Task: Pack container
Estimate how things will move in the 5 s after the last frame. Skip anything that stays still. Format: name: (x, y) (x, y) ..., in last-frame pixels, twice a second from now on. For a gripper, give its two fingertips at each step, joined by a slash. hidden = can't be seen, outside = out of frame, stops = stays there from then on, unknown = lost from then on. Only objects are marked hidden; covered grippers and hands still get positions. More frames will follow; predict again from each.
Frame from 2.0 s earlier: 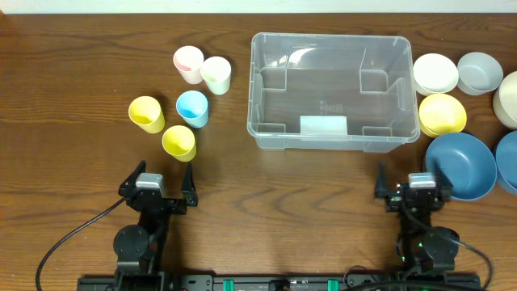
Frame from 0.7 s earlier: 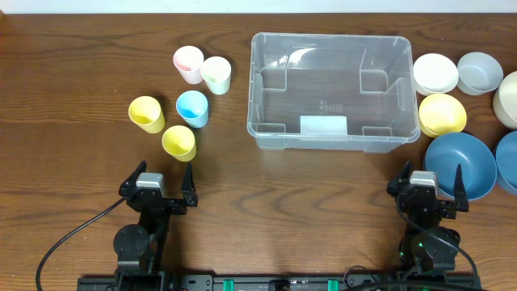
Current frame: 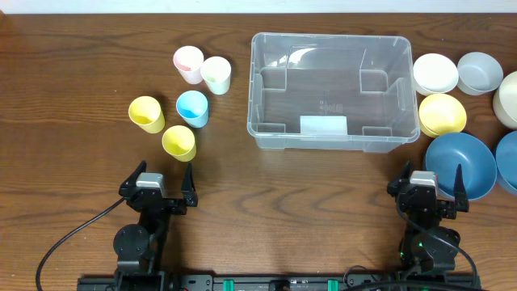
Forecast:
robot's right gripper: (406, 162)/(454, 164) (405, 161)/(453, 163) (335, 188)/(371, 160) (328, 208)/(359, 167) (335, 169)/(363, 134) (370, 132)/(409, 129) (423, 149)/(466, 172) (443, 148)/(472, 182) (465, 167)/(482, 207) (458, 170)/(473, 209) (459, 182)/(470, 211)

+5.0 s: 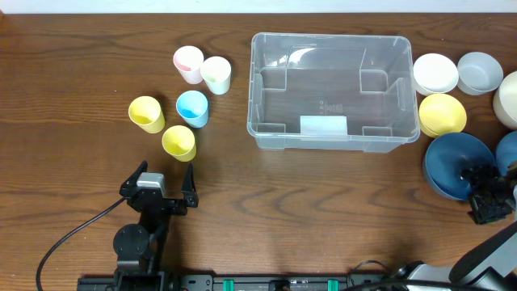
large dark blue bowl: (460, 166) (458, 168) (452, 175) (457, 122) (462, 70) (364, 40) (311, 53) (303, 68) (295, 74) (293, 80) (294, 83)
robot's right gripper: (458, 181)/(470, 211) (456, 197)/(464, 218) (458, 208)/(458, 208) (495, 192)/(495, 192) outside (375, 57)/(375, 57) (336, 74)/(336, 74) (325, 86)/(325, 86) (318, 91)/(318, 91) (309, 89)/(325, 97) (317, 51)/(347, 65)

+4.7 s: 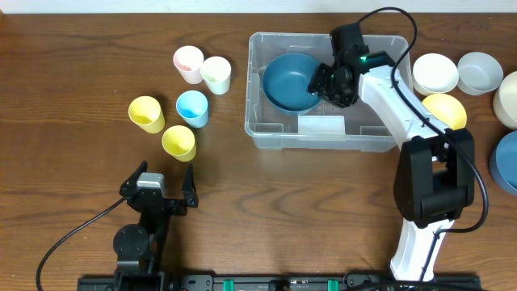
large dark blue bowl: (509, 162) hidden hidden (509, 162) (509, 162) (507, 163) (501, 165) hidden (368, 18) (329, 37) (309, 53)
robot's right gripper: (307, 87)/(324, 96) (406, 38)/(446, 68) outside outside (515, 157)/outside (515, 176)/outside (512, 195)/(512, 195) outside (462, 36)/(462, 36) (345, 61)/(345, 61) (333, 76)/(333, 76)

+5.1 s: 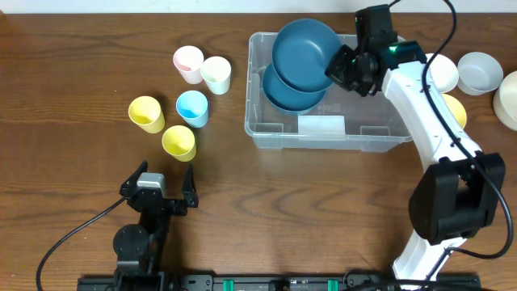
large dark blue bowl: (307, 55) (299, 71) (295, 81) stops
large cream bowl: (511, 100) (511, 100) (511, 100) (511, 100) (511, 100) (511, 100) (511, 101) (511, 105) (513, 114) (515, 129) (515, 137)
robot's right gripper: (331, 77)/(331, 77) (315, 79)/(332, 90) (315, 42)/(342, 60) (487, 58)/outside (515, 69)/outside (500, 94)/outside (492, 109)/outside (492, 112)/outside (498, 124)/outside (508, 134)/(511, 135) (513, 128)/(513, 128)

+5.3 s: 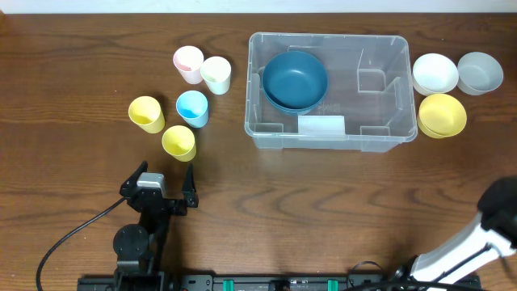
large cream bowl: hidden (412, 10) (341, 46) (316, 59) (304, 72) (300, 75) (296, 78) stops
robot's right gripper: outside outside (301, 46)/(301, 46) (279, 63)/(279, 63) (274, 78)/(274, 78) (261, 80)/(286, 72) (266, 65)/(298, 55) (445, 47)/(497, 69) (458, 88)/(494, 115) (442, 113)/(472, 139) (436, 121)/(463, 145)

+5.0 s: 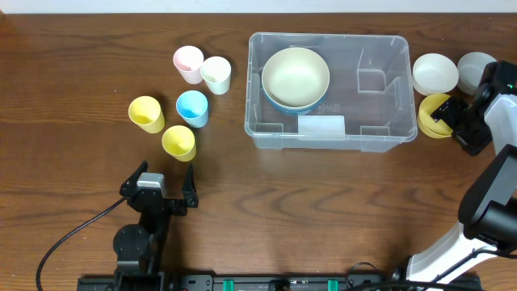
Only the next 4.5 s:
small yellow bowl: (442, 116) (442, 116) (444, 128) (477, 99) (461, 39) (381, 36) (366, 54) (362, 65) (364, 74) (365, 82)
robot's right gripper: (436, 121)/(463, 145) (435, 129)/(459, 151) (452, 150)/(459, 157) (492, 140)/(492, 140) (485, 31)/(485, 31) (390, 55)/(390, 55) (383, 67)/(383, 67) (378, 78)/(378, 78) (369, 80)/(381, 85) (359, 73)/(383, 83)

